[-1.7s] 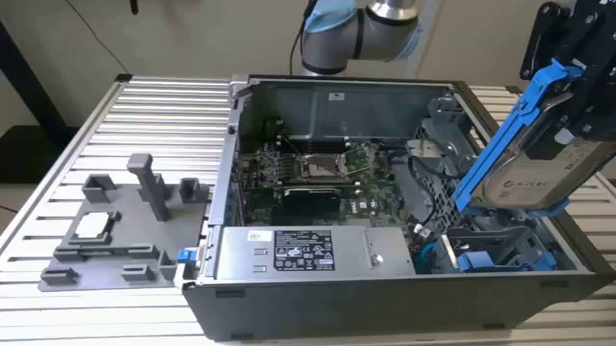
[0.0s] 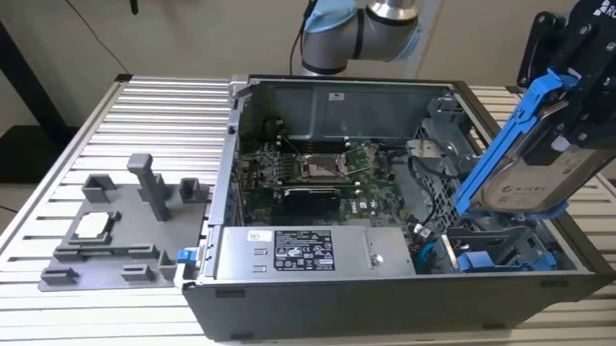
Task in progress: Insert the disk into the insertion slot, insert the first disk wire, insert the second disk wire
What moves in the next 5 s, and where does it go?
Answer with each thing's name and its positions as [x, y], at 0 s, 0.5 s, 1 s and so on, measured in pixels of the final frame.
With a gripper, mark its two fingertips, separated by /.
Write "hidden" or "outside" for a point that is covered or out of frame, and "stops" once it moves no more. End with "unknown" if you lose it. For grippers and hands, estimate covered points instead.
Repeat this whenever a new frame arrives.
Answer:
hard disk in blue caddy: [546, 157] [545, 159] [543, 161] [540, 167] [536, 173] [533, 179] [531, 183] [529, 187] [527, 192] [525, 196] [523, 200]
gripper: [520, 145]/[535, 163] [519, 148]/[533, 166] [519, 149]/[533, 166] [516, 154]/[529, 172] [512, 161]/[525, 179] [509, 168]/[521, 185] [506, 174]/[519, 192] [505, 180]/[517, 197] [505, 184]/[517, 201] [505, 187]/[517, 204] [504, 191]/[516, 208]

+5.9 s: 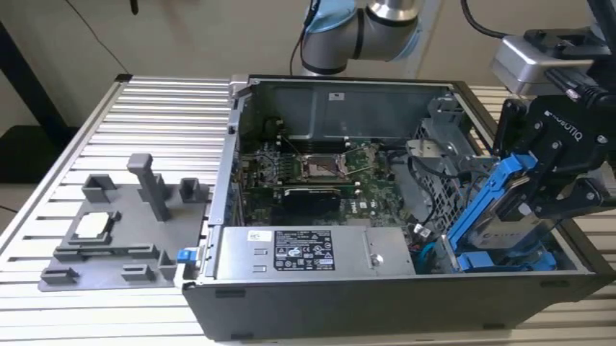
hard disk in blue caddy: [520, 208] [518, 212] [515, 216] [514, 218] [511, 224] [511, 223] [511, 223] [510, 222] [505, 225] [490, 249] [487, 254]
gripper: [498, 199]/[509, 217] [494, 204]/[505, 221] [492, 207]/[502, 224] [491, 208]/[502, 225] [490, 206]/[503, 226] [490, 205]/[504, 228] [491, 208]/[502, 224] stops

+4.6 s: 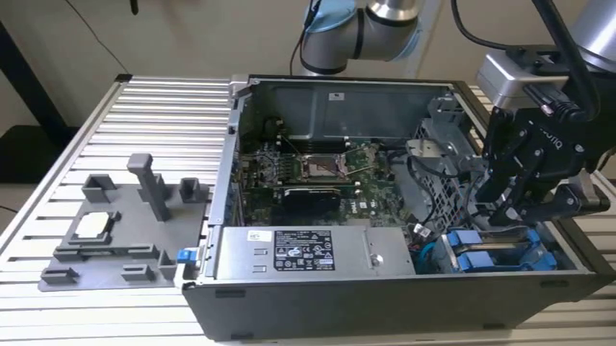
gripper: [486, 201]/[498, 221] [487, 198]/[501, 219] [491, 197]/[505, 219] [498, 196]/[512, 218] [505, 194]/[521, 216] [511, 193]/[528, 214] [515, 192]/[532, 213] [520, 192]/[539, 213] [525, 192]/[544, 213] stops

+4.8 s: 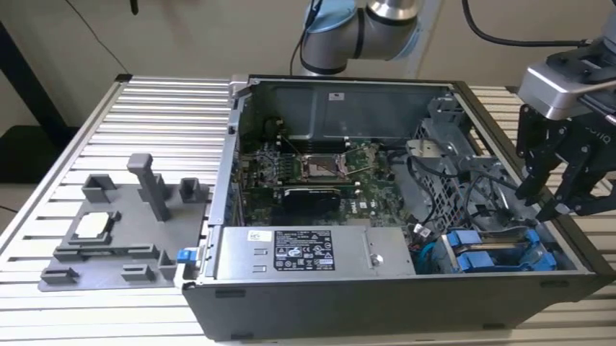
gripper: [526, 195]/[546, 216] [525, 196]/[544, 216] [525, 194]/[544, 214] [526, 191]/[545, 211] [527, 190]/[546, 210] [529, 189]/[547, 209] [530, 188]/[548, 207] [529, 185]/[547, 204] [527, 182]/[544, 200] [527, 182]/[545, 200] [525, 186]/[544, 205]

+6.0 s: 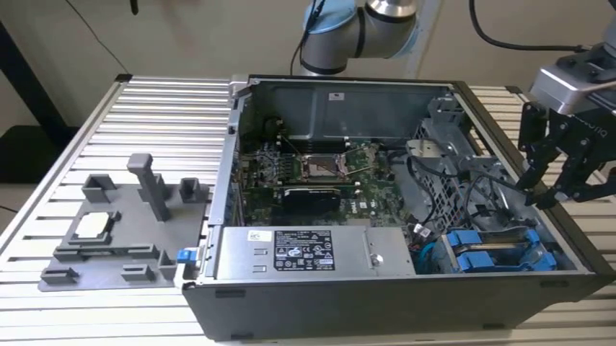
gripper: [526, 186]/[544, 204] [526, 186]/[545, 204] [526, 186]/[545, 204] [529, 190]/[541, 201] [533, 192]/[538, 198] [532, 193]/[538, 198] [529, 195]/[535, 201] [527, 198]/[533, 204] [525, 202]/[531, 208] [521, 204]/[527, 210] [520, 206]/[526, 212]

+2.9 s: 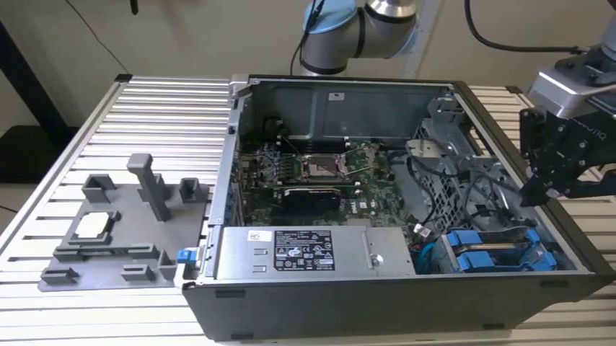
black disk cable: [492, 181] [490, 182] [488, 184] [487, 185] [485, 187] [483, 188] stops
gripper: [530, 195]/[536, 200] [528, 197]/[534, 203] [525, 201]/[531, 207] [522, 204]/[528, 210] [520, 206]/[526, 212] [518, 207]/[523, 213] [514, 209]/[519, 215] [513, 211]/[518, 217] stops

